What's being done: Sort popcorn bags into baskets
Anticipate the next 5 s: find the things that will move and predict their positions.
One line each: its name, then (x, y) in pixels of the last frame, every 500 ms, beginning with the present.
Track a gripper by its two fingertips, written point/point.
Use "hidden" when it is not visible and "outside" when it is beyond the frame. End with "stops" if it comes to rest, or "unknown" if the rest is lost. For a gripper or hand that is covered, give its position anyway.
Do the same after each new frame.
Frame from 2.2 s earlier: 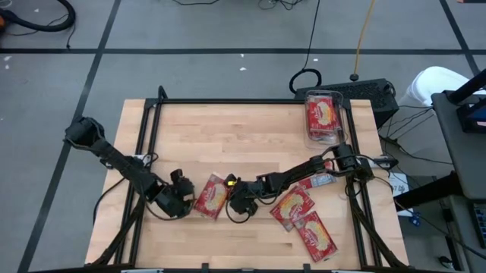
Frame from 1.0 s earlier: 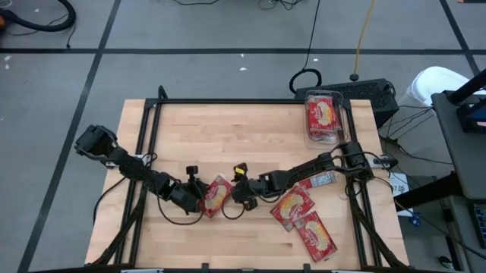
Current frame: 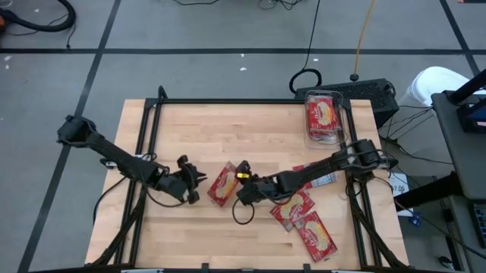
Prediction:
red popcorn bag: (225, 184) (235, 180) (246, 177) (257, 174) (255, 170) (253, 165) (251, 161) (252, 158) (253, 155) (253, 150) (252, 146)
robot's left gripper: (206, 176)/(207, 179) (222, 168)/(224, 177) (226, 156)/(229, 162) (239, 157)/(239, 165) (252, 167)/(251, 171) (251, 158)/(251, 159) (248, 155)/(247, 156) (248, 150)/(248, 151) (249, 150)/(249, 151) (248, 145)/(249, 146) (248, 142)/(248, 143)
robot's right gripper: (237, 177)/(237, 176) (255, 171)/(254, 171) (272, 160)/(272, 160) (269, 163)/(269, 162) (264, 163)/(264, 162) (266, 157)/(266, 154) (276, 150)/(280, 144) (264, 163)/(266, 158) (262, 164)/(263, 154) (262, 151)/(263, 146) (262, 148)/(263, 144)

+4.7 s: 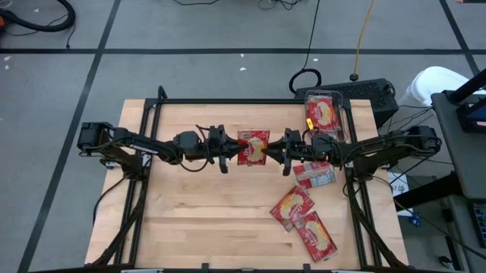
red popcorn bag: (253, 148) (252, 145) (252, 144) (265, 135) (289, 114) (311, 106) (318, 104) (317, 106) (317, 109) (319, 116) (321, 121)
robot's left gripper: (248, 143)/(248, 144) (248, 140)/(248, 141) (248, 139)/(248, 140) (247, 135)/(249, 147) (247, 141)/(249, 151) (248, 153)/(249, 163) (247, 161)/(248, 171) (247, 163)/(248, 172) (247, 166)/(247, 176) (247, 166)/(247, 176) (247, 163)/(248, 172)
robot's right gripper: (262, 150)/(263, 146) (261, 149)/(261, 144) (258, 144)/(258, 143) (268, 136)/(268, 135) (296, 109)/(297, 109) (317, 102)/(317, 102) (322, 103)/(323, 103) (321, 104)/(322, 104) (321, 105)/(323, 104) (321, 104)/(324, 103) (322, 114)/(325, 113)

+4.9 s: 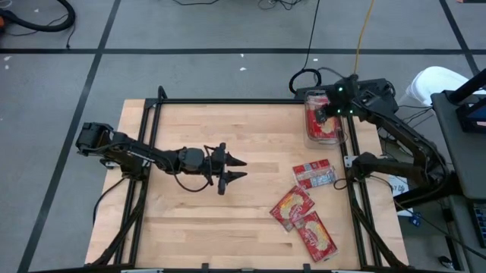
red popcorn bag: (292, 208) (292, 208) (292, 208) (292, 208) (292, 208) (292, 208) (284, 206) (277, 206) (275, 203) (267, 198) (254, 191)
robot's left gripper: (247, 164)/(248, 173) (247, 159)/(248, 168) (247, 158)/(248, 166) (247, 163)/(248, 172) (243, 169)/(245, 178) (236, 195)/(238, 204) (255, 225)/(256, 235) (261, 221)/(263, 232) (259, 199)/(262, 209) (243, 163)/(247, 171) (241, 179)/(244, 188)
robot's right gripper: (320, 108)/(323, 107) (322, 123)/(323, 123) (321, 114)/(321, 114) (313, 116)/(314, 116) (284, 162)/(284, 162) (277, 204)/(277, 204) (270, 219)/(270, 219) (263, 209)/(263, 209) (285, 194)/(285, 194) (287, 193)/(287, 193) (274, 185)/(274, 185)

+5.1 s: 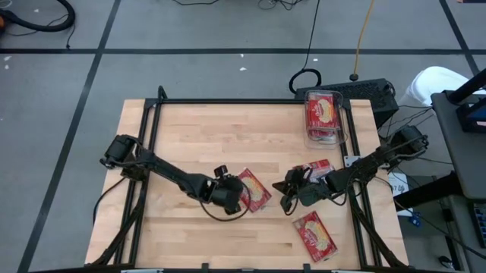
red popcorn bag: (251, 190) (251, 190) (252, 189) (253, 189) (253, 187) (254, 187) (254, 183) (252, 172) (267, 140) (294, 114) (307, 105)
robot's left gripper: (239, 181)/(242, 190) (237, 185)/(240, 193) (238, 180)/(241, 188) (241, 178)/(244, 187) (243, 184)/(246, 192) (243, 185)/(245, 193) (245, 184)/(247, 193) (234, 169)/(238, 178) (232, 160)/(236, 169) (237, 151)/(241, 159) (239, 147)/(243, 155)
robot's right gripper: (273, 185)/(273, 185) (278, 204)/(278, 204) (277, 198)/(277, 198) (270, 187)/(271, 186) (264, 188)/(266, 186) (256, 187)/(259, 184) (256, 186)/(256, 185) (255, 174)/(255, 174) (274, 141)/(274, 141) (304, 112)/(304, 112) (311, 105)/(312, 105)

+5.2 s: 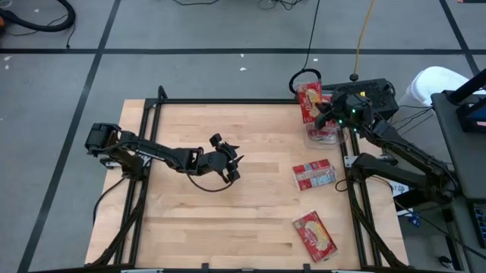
red popcorn bag: (311, 102) (316, 104) (320, 105) (320, 108) (320, 112) stops
red and blue-white popcorn bag: (314, 174) (314, 174) (314, 174) (314, 174) (314, 174) (314, 174) (314, 174) (314, 174) (314, 174) (310, 176) (291, 182)
robot's left gripper: (239, 147)/(243, 155) (240, 146)/(244, 155) (240, 146)/(244, 155) (240, 146)/(244, 155) (240, 146)/(244, 155) (242, 144)/(246, 153) (242, 144)/(246, 153) (242, 145)/(246, 153) (242, 146)/(246, 155) (243, 155)/(247, 163) (244, 161)/(248, 169)
robot's right gripper: (316, 104)/(316, 103) (325, 102)/(325, 101) (325, 105)/(326, 105) (326, 106)/(327, 106) (324, 105)/(330, 103) (316, 114)/(318, 113) (321, 112)/(321, 111) (308, 116)/(308, 116) (303, 152)/(304, 152) (307, 168)/(308, 168) (286, 180)/(287, 180)

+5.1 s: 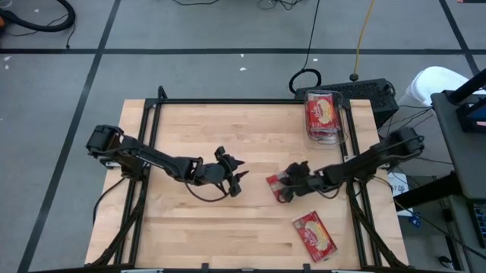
red and blue-white popcorn bag: (288, 184) (278, 184) (279, 184) (278, 183) (277, 182) (274, 183) (267, 176) (263, 170) (262, 167) (263, 169) (260, 173)
robot's left gripper: (245, 162)/(249, 171) (257, 182)/(260, 191) (268, 188)/(269, 191) (263, 183)/(264, 185) (263, 184)/(264, 186) (263, 184)/(263, 185) (266, 174)/(267, 180) (265, 170)/(270, 186) (260, 164)/(267, 176) (265, 169)/(266, 170) (261, 164)/(261, 167)
robot's right gripper: (281, 181)/(281, 181) (269, 188)/(269, 187) (303, 187)/(303, 187) (304, 189)/(304, 182) (296, 185)/(297, 176) (294, 184)/(294, 184) (282, 176)/(282, 176) (276, 170)/(276, 170) (276, 169)/(276, 169) (275, 174)/(275, 174) (277, 172)/(278, 166)

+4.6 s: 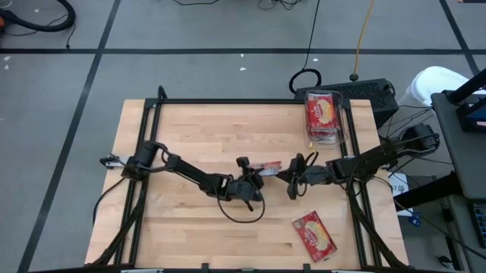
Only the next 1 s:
red and blue-white popcorn bag: (263, 169) (260, 174) (256, 179)
robot's left gripper: (265, 169)/(265, 170) (259, 163)/(259, 164) (248, 176)/(248, 177)
robot's right gripper: (275, 174)/(275, 174) (278, 172)/(278, 166) (271, 166)/(272, 159)

